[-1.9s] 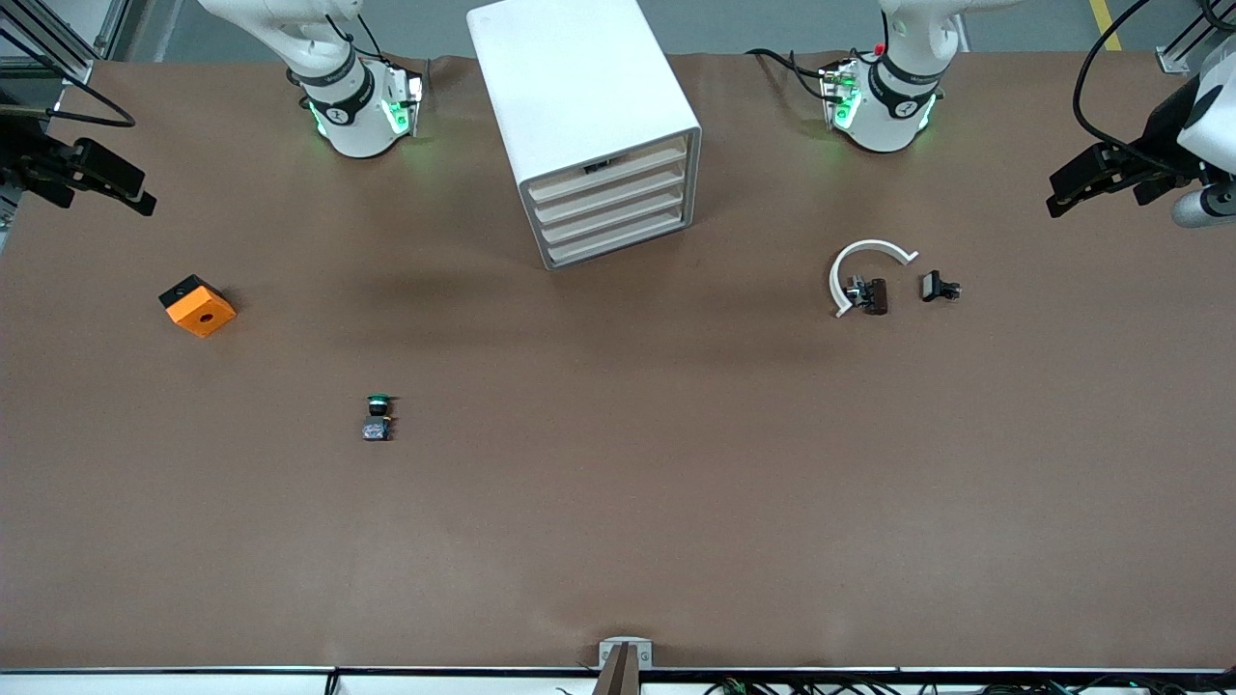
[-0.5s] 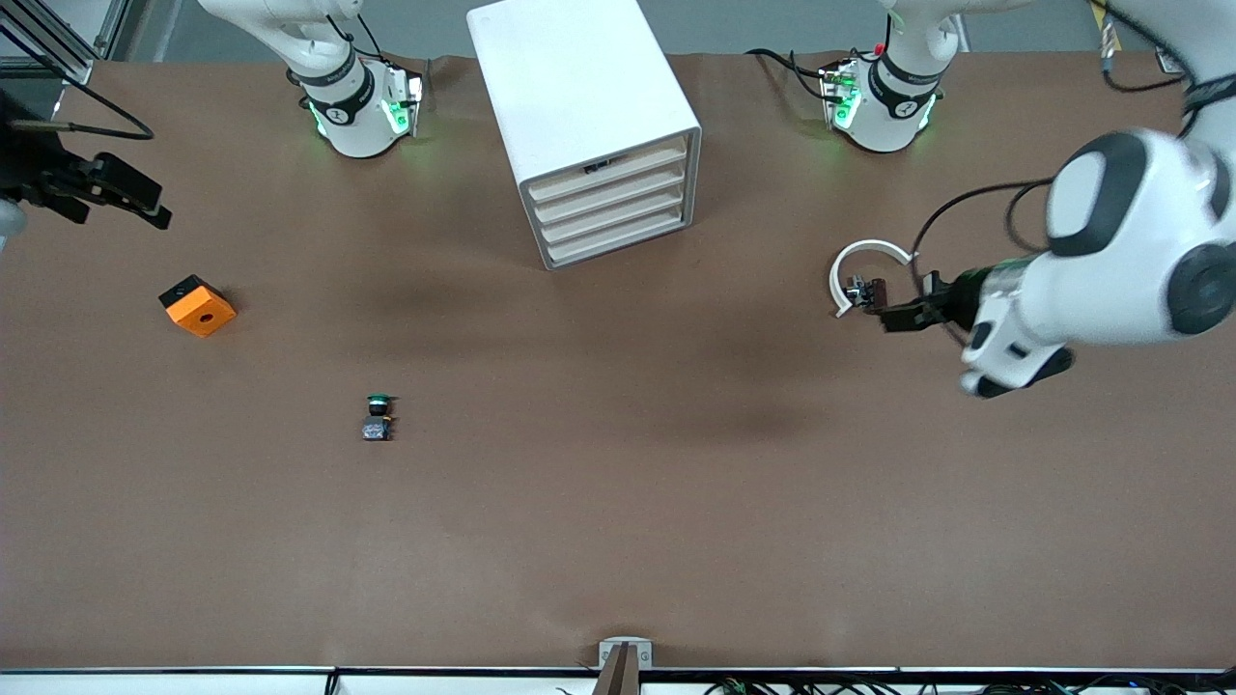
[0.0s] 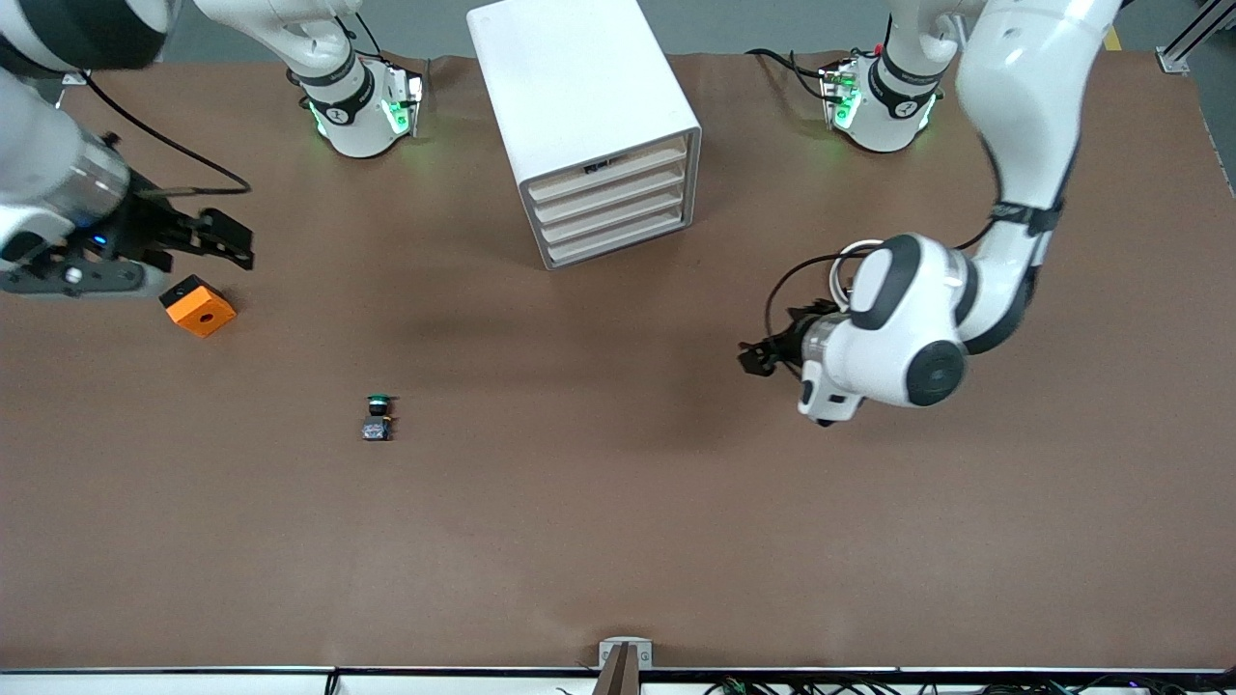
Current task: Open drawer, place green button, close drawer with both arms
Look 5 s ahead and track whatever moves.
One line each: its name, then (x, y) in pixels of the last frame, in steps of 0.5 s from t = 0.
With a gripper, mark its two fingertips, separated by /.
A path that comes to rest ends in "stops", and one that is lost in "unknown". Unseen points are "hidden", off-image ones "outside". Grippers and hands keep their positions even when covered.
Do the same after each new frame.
green push button: (379, 417) (379, 417) (379, 417) (379, 417) (379, 417) (379, 417) (378, 415) (377, 410) (377, 400) (382, 371) hidden
white drawer: (593, 158) (593, 158) (593, 158) (593, 158) (593, 158) (593, 158) (593, 158) (593, 158) (594, 163) (604, 197) (614, 230)
robot's left gripper: (746, 346)/(790, 314) (673, 341)/(693, 295) (639, 311)/(651, 267) (626, 281)/(633, 238) (622, 261)/(628, 220) (613, 239)/(616, 209) (614, 227)/(614, 210) (614, 219)/(614, 212) (615, 222)/(614, 216) (627, 261)/(626, 256) (636, 301)/(636, 294)
robot's right gripper: (172, 264)/(246, 261) (248, 308)/(319, 300) (305, 360)/(366, 351) (332, 398)/(388, 393) (345, 421)/(396, 417) (353, 427)/(402, 425) (366, 428)/(396, 427) (372, 428)/(393, 427) (363, 413)/(385, 412) (379, 373)/(403, 376) (443, 311)/(467, 319)

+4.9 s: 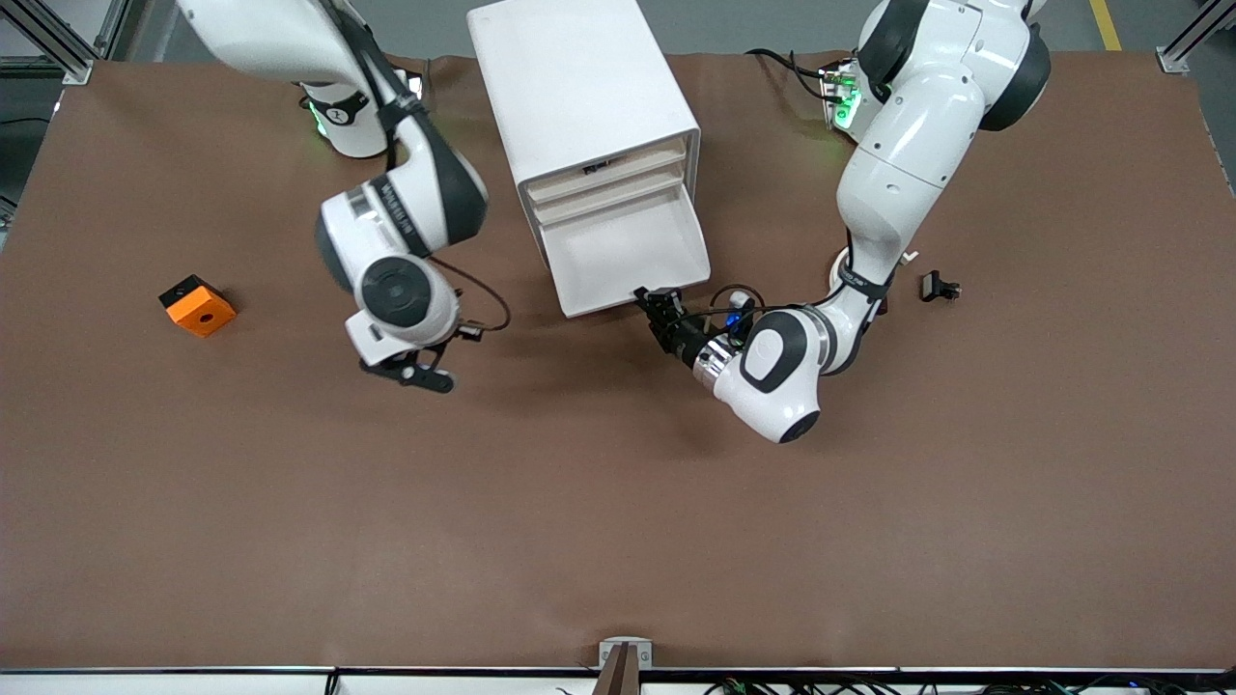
green push button: hidden hidden hidden hidden hidden hidden (631, 255) (631, 255) (622, 226) hidden hidden
white drawer: (614, 230) (615, 232) (616, 234) (616, 234) (616, 234) (616, 234) (616, 234) (616, 234) (606, 205) (597, 172) (593, 158)
robot's left gripper: (636, 296)/(636, 290) (642, 340)/(641, 307) (704, 409)/(705, 358) (750, 419)/(758, 360) (757, 401)/(790, 352) (734, 379)/(778, 344) (668, 363)/(711, 336) (640, 325)/(682, 304) (617, 281)/(661, 266) (598, 248)/(642, 233) (593, 240)/(637, 226)
robot's right gripper: (431, 320)/(455, 327) (541, 254)/(561, 269) (608, 256)/(620, 276) (613, 255)/(620, 277) (615, 252)/(622, 274) (620, 242)/(631, 275) (609, 226)/(626, 279) (484, 186)/(527, 238) (317, 198)/(384, 223) (223, 230)/(293, 238) (173, 251)/(243, 250)

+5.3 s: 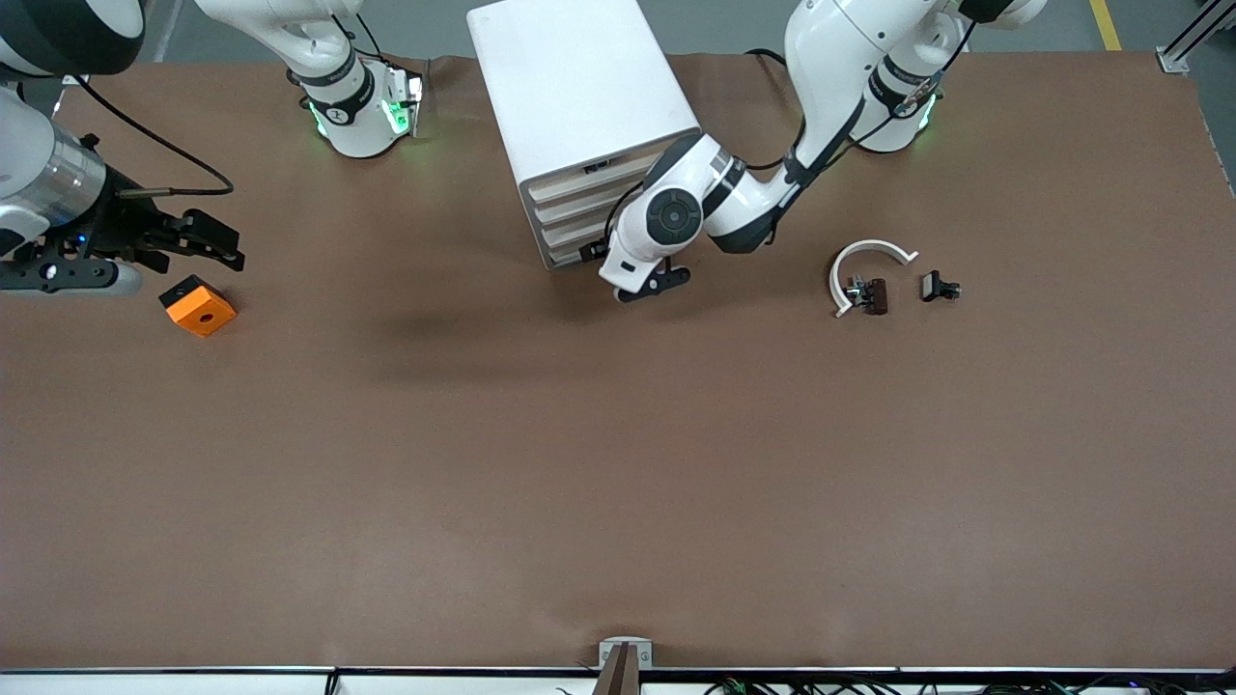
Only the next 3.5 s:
robot's left gripper: (592, 253)/(637, 237) (660, 318)/(712, 299) (795, 359)/(852, 332) (970, 331)/(1044, 313) (1029, 254)/(1109, 237) (1042, 204)/(1118, 186) (1042, 191)/(1121, 180) (1047, 192)/(1129, 182)
robot's right gripper: (170, 266)/(239, 264) (155, 275)/(226, 273) (146, 275)/(219, 272) (87, 248)/(166, 249) (70, 245)/(151, 247) stops

